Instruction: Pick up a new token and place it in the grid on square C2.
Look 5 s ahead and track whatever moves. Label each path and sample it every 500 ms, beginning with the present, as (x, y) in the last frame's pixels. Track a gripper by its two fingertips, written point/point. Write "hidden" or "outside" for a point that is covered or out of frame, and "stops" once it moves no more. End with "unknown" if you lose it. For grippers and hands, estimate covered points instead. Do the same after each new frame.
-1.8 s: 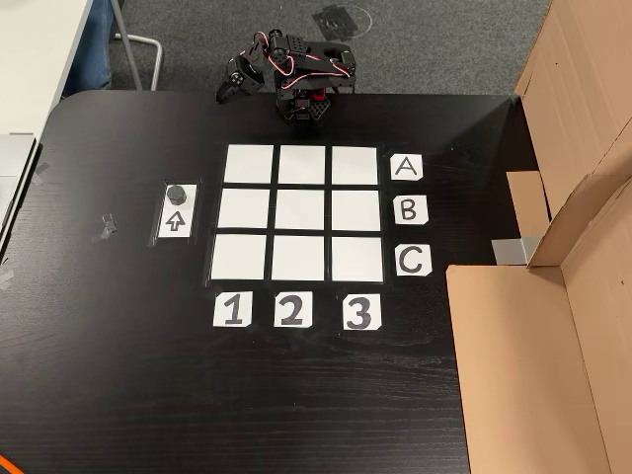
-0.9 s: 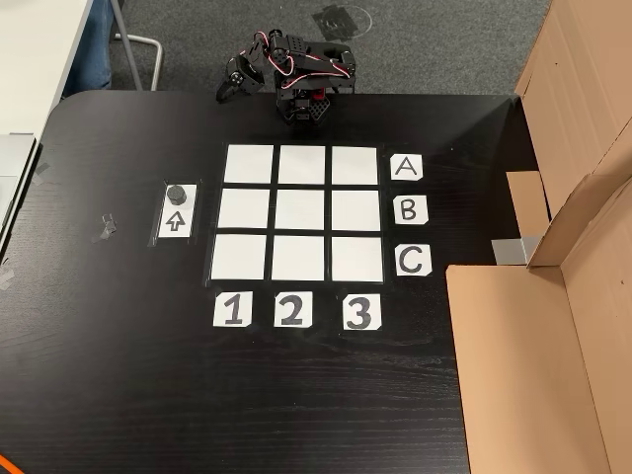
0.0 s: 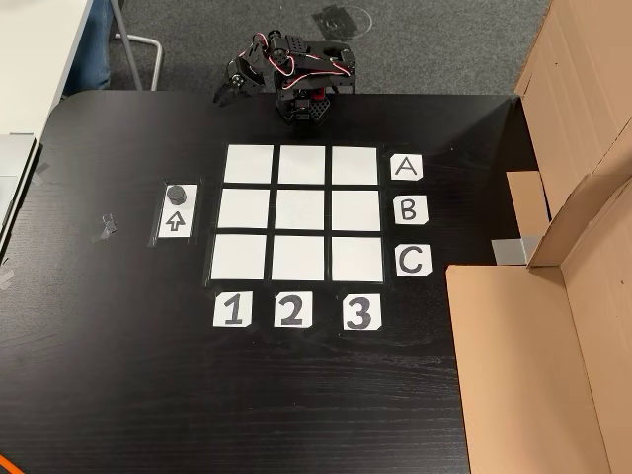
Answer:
gripper: (218, 105)/(215, 104) (205, 97)/(193, 90) (187, 85)/(158, 78) (168, 97)/(133, 94) (170, 119)/(135, 123) (168, 138)/(132, 146) (174, 160)/(141, 172) (181, 175)/(148, 191) (187, 185)/(154, 202) (188, 188)/(155, 205) (185, 191)/(174, 196)

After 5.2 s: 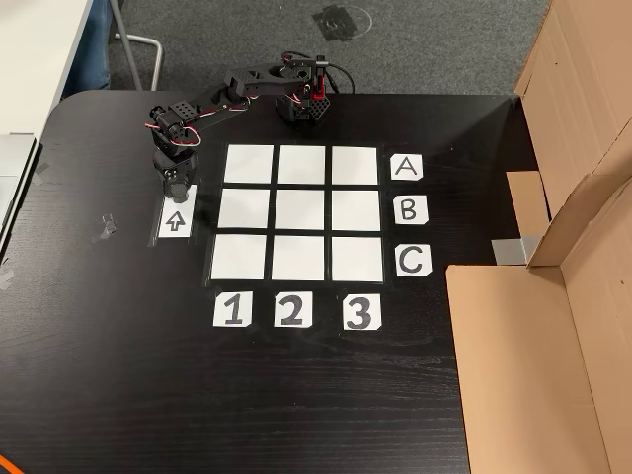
black round token: (179, 193) (171, 187) (171, 185) (200, 194) (235, 203) (265, 214) (280, 224) (286, 233) (291, 242) (295, 244) (300, 245)
gripper: (185, 191)/(174, 196) (177, 185)/(165, 190) (177, 184)/(165, 189) (207, 192)/(196, 198) (239, 201)/(230, 208) (270, 207)/(263, 216) (287, 222)/(281, 231) (293, 232)/(288, 242) (295, 236)/(289, 247) (297, 237)/(291, 249) (299, 236)/(286, 264)

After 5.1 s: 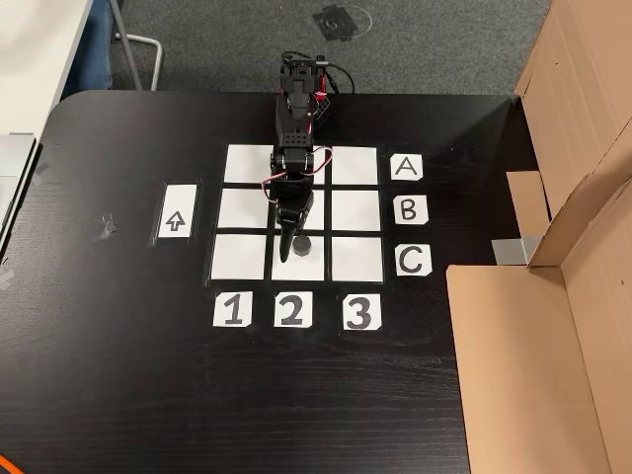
gripper: (299, 235)/(285, 264) (283, 215)/(259, 244) (232, 166)/(198, 174) (182, 98)/(149, 81) (180, 69)/(177, 67) (206, 85)/(206, 85) (218, 100)/(218, 100) (220, 105)/(220, 105) (210, 102)/(210, 102) stops

